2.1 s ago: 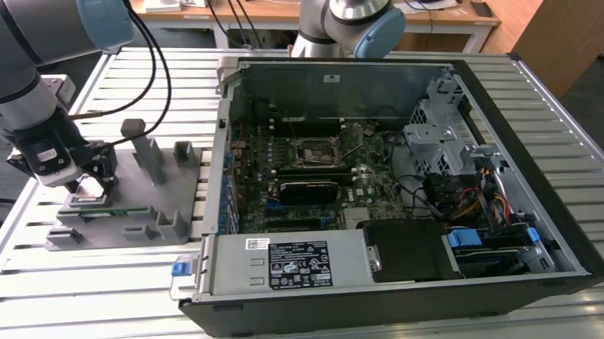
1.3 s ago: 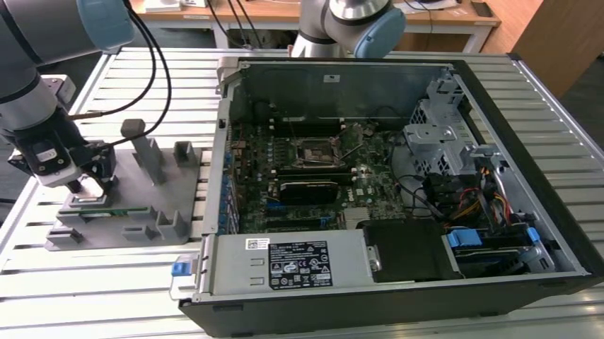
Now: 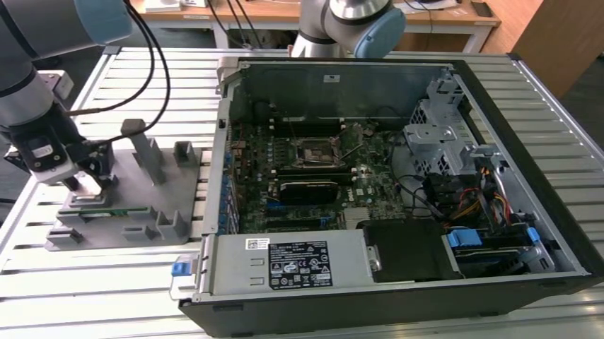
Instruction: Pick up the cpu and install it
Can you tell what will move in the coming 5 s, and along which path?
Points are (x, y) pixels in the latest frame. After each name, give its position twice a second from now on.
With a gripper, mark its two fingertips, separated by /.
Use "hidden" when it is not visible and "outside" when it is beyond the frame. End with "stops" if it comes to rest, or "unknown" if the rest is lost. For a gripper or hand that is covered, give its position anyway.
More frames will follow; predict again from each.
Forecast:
square silver CPU: (89, 186) (88, 184) (87, 183) (86, 182) (84, 180) (83, 179) (83, 178) (82, 177) stops
gripper: (106, 189)/(79, 191) (105, 188)/(78, 189) (103, 186)/(76, 187) (102, 185)/(75, 186) (102, 184)/(75, 186) (101, 184)/(74, 185) (101, 182)/(73, 184) stops

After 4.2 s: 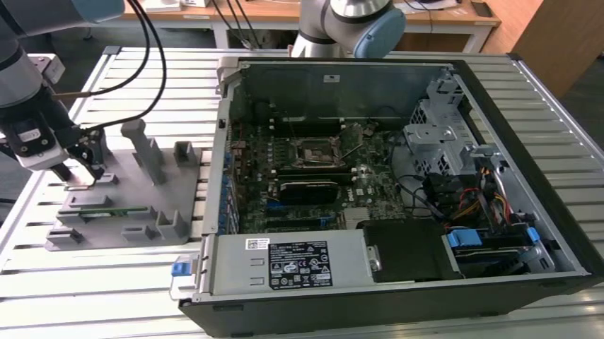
square silver CPU: (80, 175) (80, 174) (79, 173) (78, 171) (77, 169) (75, 167) (74, 164) (72, 162) (70, 159) stops
gripper: (100, 180)/(72, 181) (99, 179)/(71, 180) (99, 178)/(71, 179) (99, 177)/(71, 178) (98, 175)/(70, 176) (97, 172)/(68, 173) (96, 169)/(67, 170) (94, 166)/(66, 167) (93, 163)/(64, 165) (92, 162)/(63, 163) (90, 160)/(61, 161)

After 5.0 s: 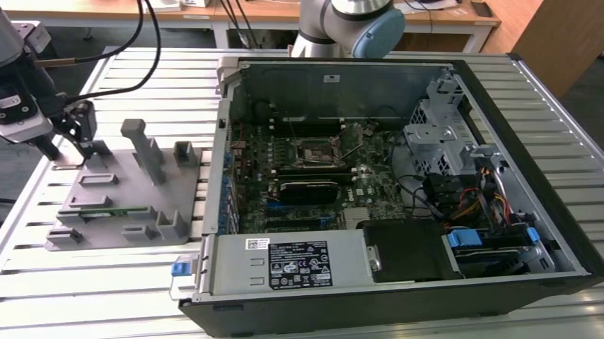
square silver CPU: (68, 155) (66, 153) (64, 150) (61, 148) (59, 144) (57, 142) (55, 139) (52, 137) (49, 134) (46, 130) (43, 125)
gripper: (90, 160)/(61, 161) (88, 157)/(59, 158) (86, 154)/(56, 155) (84, 151)/(54, 152) (82, 148)/(52, 149) (81, 146)/(50, 147) (79, 143)/(48, 144) (77, 141)/(46, 142) (75, 138)/(43, 139) (73, 134)/(41, 135) (70, 130)/(37, 131)

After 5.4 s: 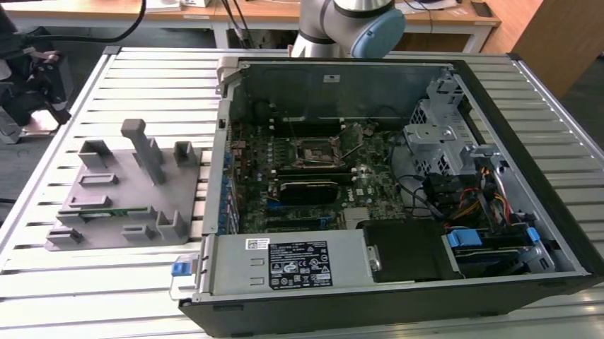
square silver CPU: (41, 121) (37, 117) (34, 113) (33, 111) (34, 110) (36, 109) (38, 108) (40, 107) (44, 107) (49, 107) (55, 107)
gripper: (68, 126)/(34, 127) (65, 121)/(31, 122) (63, 117)/(29, 118) (62, 115)/(28, 116) (62, 114)/(28, 114) (63, 113)/(29, 113) (66, 112)/(31, 113) (68, 111)/(34, 112) (72, 111)/(38, 112) (77, 111)/(43, 112) (82, 111)/(48, 112)

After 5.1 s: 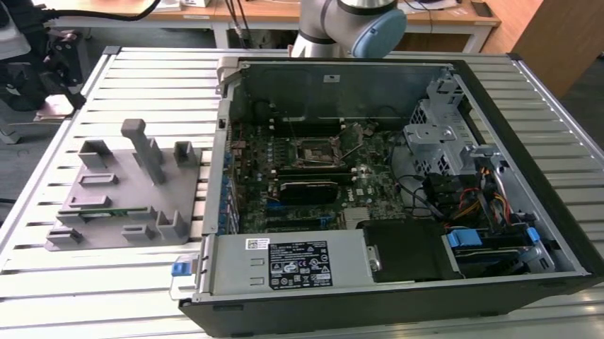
square silver CPU: (56, 106) (55, 103) (54, 100) (60, 99) (66, 99) (72, 98) (78, 98) (84, 96) (91, 95) (97, 94) (104, 92)
gripper: (83, 111)/(49, 112) (82, 108)/(48, 108) (82, 104)/(48, 105) (87, 103)/(52, 104) (93, 103)/(58, 104) (98, 103)/(64, 104) (104, 102)/(70, 103) (109, 101)/(74, 102) (111, 98)/(77, 99) (122, 97)/(88, 98) (128, 97)/(94, 98)

